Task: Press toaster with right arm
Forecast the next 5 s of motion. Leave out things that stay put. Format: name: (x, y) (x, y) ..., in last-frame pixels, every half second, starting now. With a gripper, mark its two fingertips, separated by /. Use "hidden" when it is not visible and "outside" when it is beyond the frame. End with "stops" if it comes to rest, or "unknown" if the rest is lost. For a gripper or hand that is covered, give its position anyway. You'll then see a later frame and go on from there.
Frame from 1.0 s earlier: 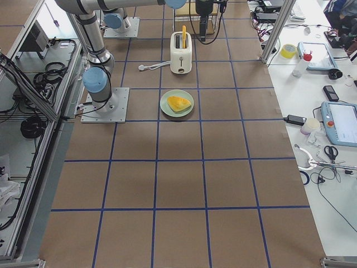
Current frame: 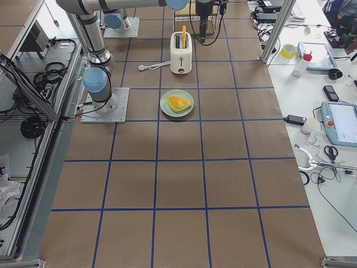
black robot gripper: (202, 43)/(203, 43) (196, 48)/(197, 48) (191, 52)/(192, 52) (185, 56)/(187, 56) (181, 59)/(182, 59) (181, 61)/(182, 61) (181, 63)/(182, 63) (181, 65)/(182, 65) (182, 64)/(183, 64) (182, 64)/(183, 64) (189, 57)/(190, 57)

